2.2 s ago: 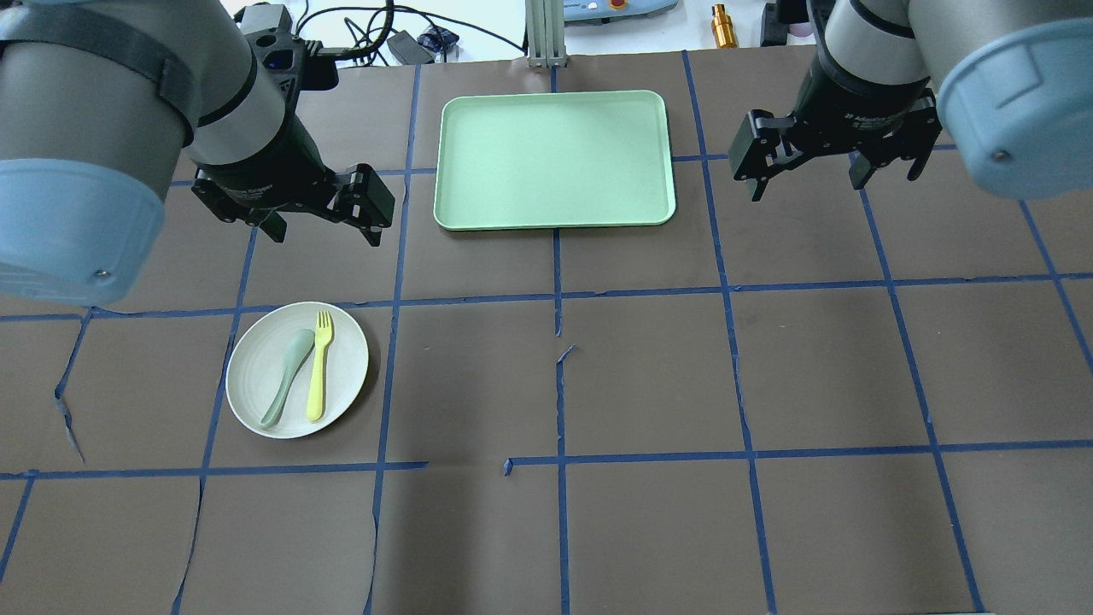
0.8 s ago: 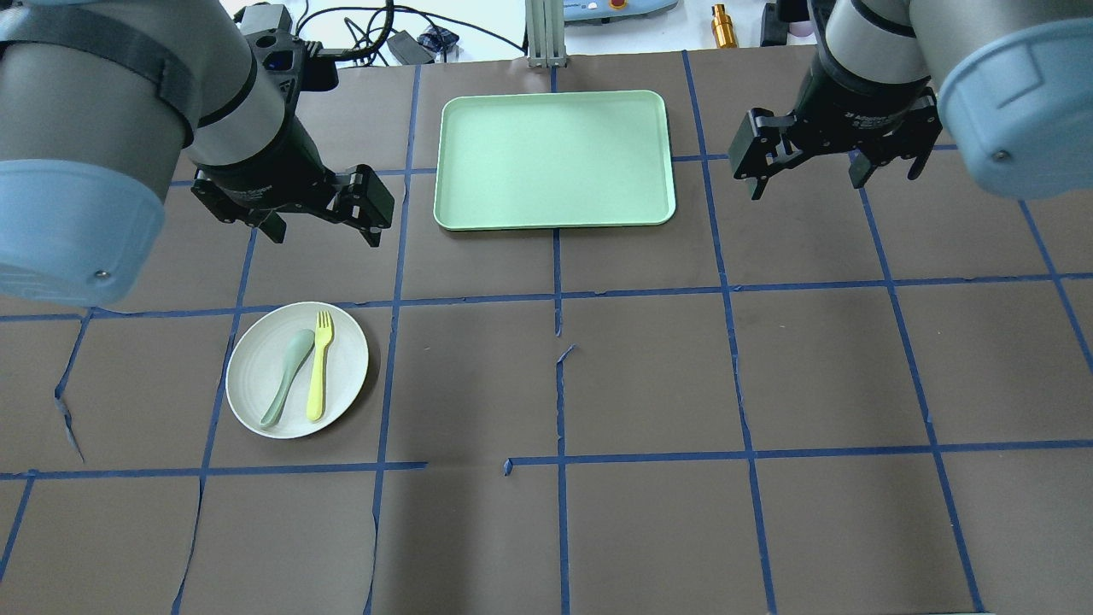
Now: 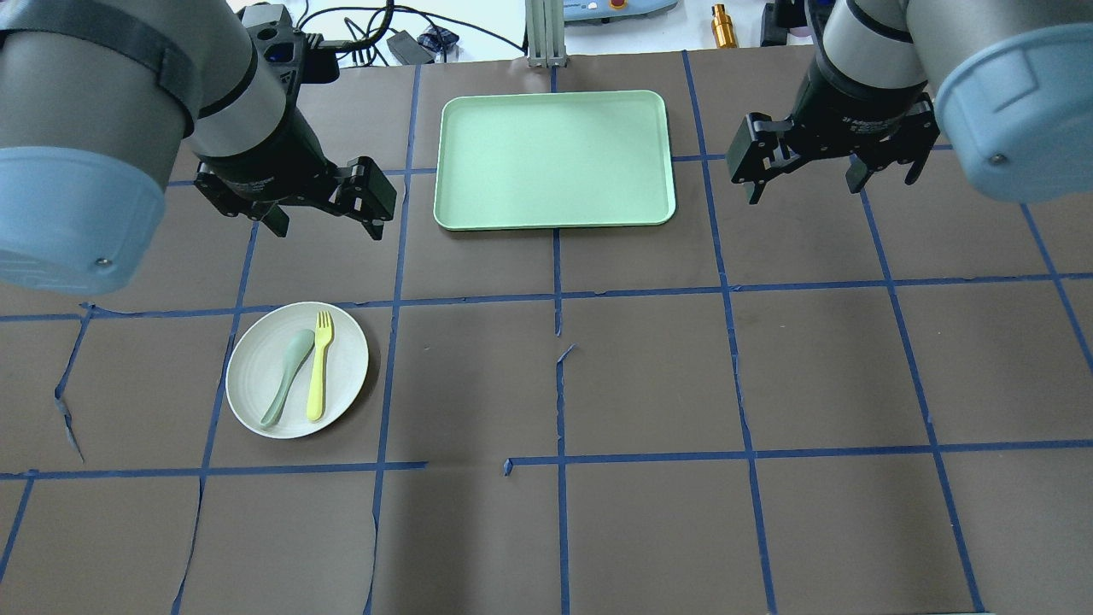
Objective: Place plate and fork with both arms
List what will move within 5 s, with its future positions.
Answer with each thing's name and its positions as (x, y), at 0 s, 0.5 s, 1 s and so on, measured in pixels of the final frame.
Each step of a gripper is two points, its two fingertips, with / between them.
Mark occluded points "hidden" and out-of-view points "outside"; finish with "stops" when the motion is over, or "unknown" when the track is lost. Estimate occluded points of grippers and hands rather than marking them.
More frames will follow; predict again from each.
white round plate: (297, 369) (297, 369) (297, 369) (297, 369) (297, 369) (297, 368) (295, 364) (309, 332) (346, 272) (416, 221) (510, 169)
yellow plastic fork: (319, 366) (319, 366) (319, 366) (319, 366) (319, 366) (319, 364) (318, 361) (333, 329) (368, 270) (437, 219) (528, 169)
pale green spoon: (289, 374) (289, 374) (289, 374) (289, 374) (289, 374) (288, 372) (286, 368) (302, 338) (339, 283) (411, 233) (504, 182)
robot's left gripper: (289, 229)/(376, 231) (283, 220)/(370, 223) (218, 269)/(294, 269) (186, 325)/(246, 327) (210, 365)/(248, 366) (223, 373)/(253, 374) (237, 373)/(243, 373) (245, 338)/(248, 338) (285, 277)/(288, 276) (371, 223)/(374, 222) (453, 181)/(455, 180)

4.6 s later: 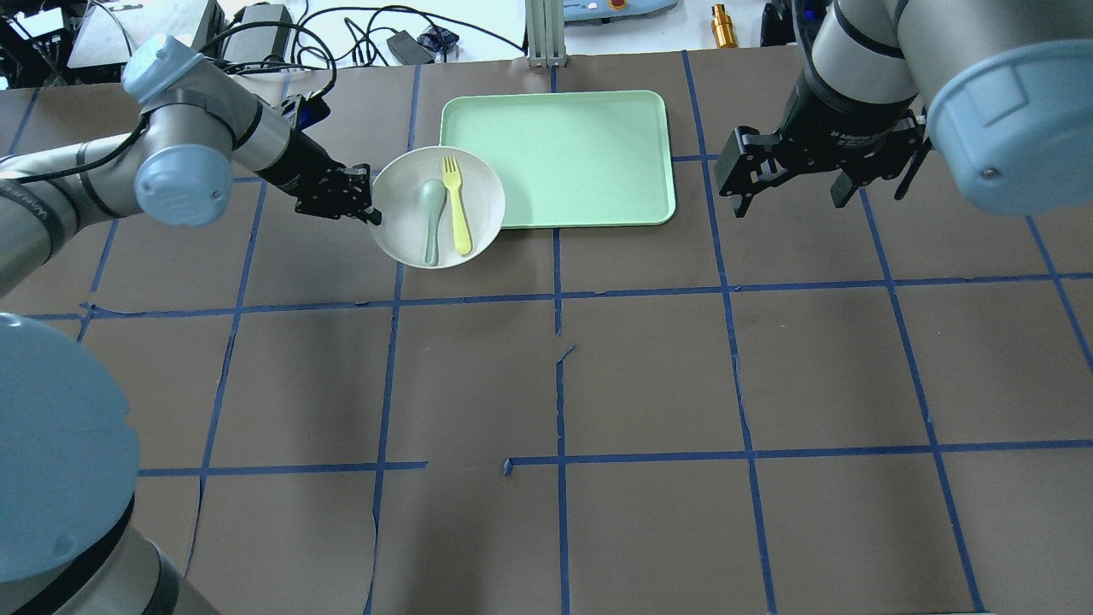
white round plate: (437, 207) (522, 164) (538, 166) stops
yellow plastic fork: (458, 205) (539, 165) (555, 168) stops
pale green spoon: (432, 219) (515, 178) (531, 178) stops
robot's left gripper: (396, 209)/(398, 208) (467, 178)/(470, 177) (486, 178)/(488, 177) (483, 176)/(493, 172) (429, 190)/(476, 177) (342, 226)/(404, 219) (289, 246)/(366, 239) (261, 239)/(347, 232) (273, 244)/(358, 238) (281, 254)/(366, 248) (286, 263)/(369, 258)
robot's right gripper: (744, 205)/(835, 197) (744, 203)/(836, 194) (743, 207)/(834, 199) (742, 209)/(833, 201) (742, 209)/(833, 201) (742, 210)/(832, 201) (745, 210)/(836, 201) (752, 200)/(843, 189) (676, 155)/(753, 140) (605, 139)/(670, 132) (558, 147)/(616, 145)

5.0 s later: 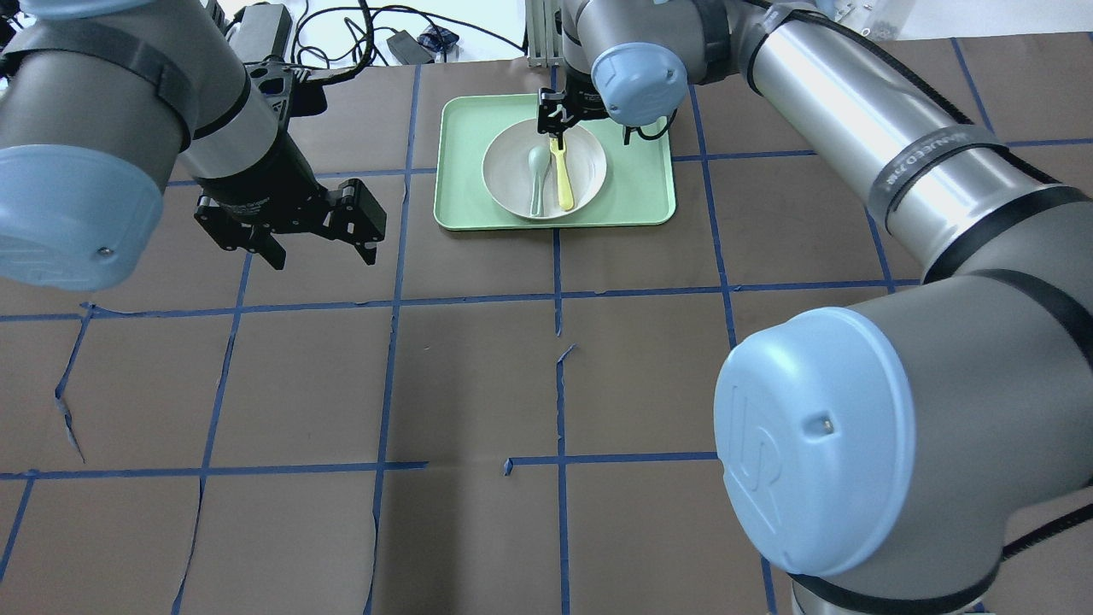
yellow plastic fork: (562, 169) (562, 169) (562, 169) (562, 169) (562, 169) (563, 169) (564, 164) (580, 149) (611, 140) (634, 152) (631, 161)
robot's right gripper: (557, 149)/(614, 146) (546, 164)/(599, 161) (557, 179)/(590, 176) (557, 180)/(587, 178) (555, 184)/(584, 183) (558, 189)/(581, 188) (565, 187)/(578, 187) (567, 164)/(581, 162) (618, 159)/(632, 157) (633, 172)/(646, 171) (633, 182)/(648, 180)

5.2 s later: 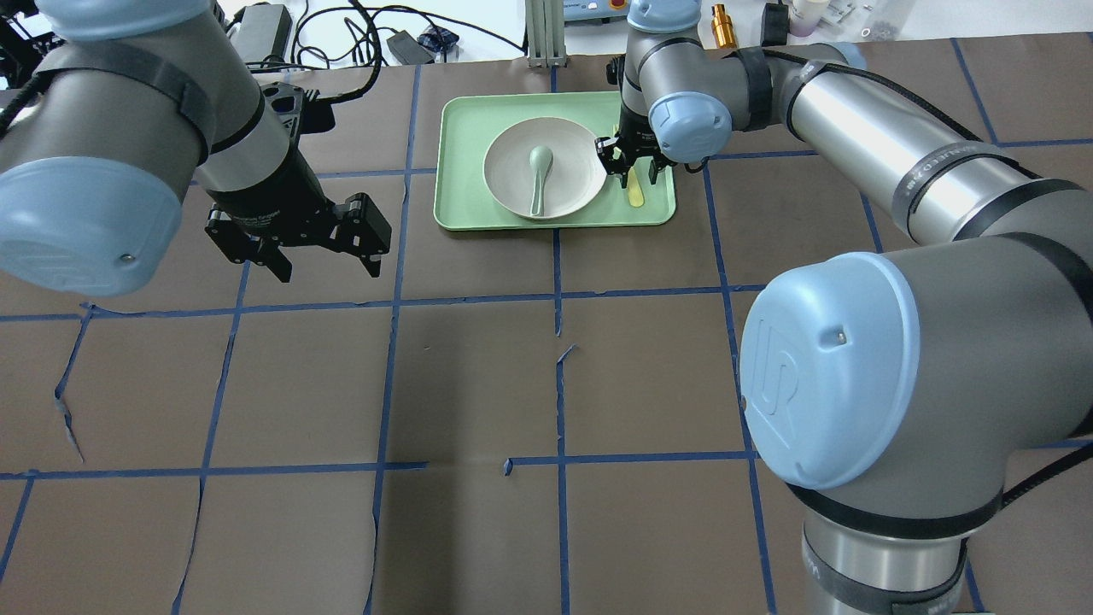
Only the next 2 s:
robot's right gripper: (629, 182)/(656, 178) (645, 170)/(704, 157) (700, 198)/(774, 183) (718, 213)/(801, 200) (713, 209)/(798, 197)

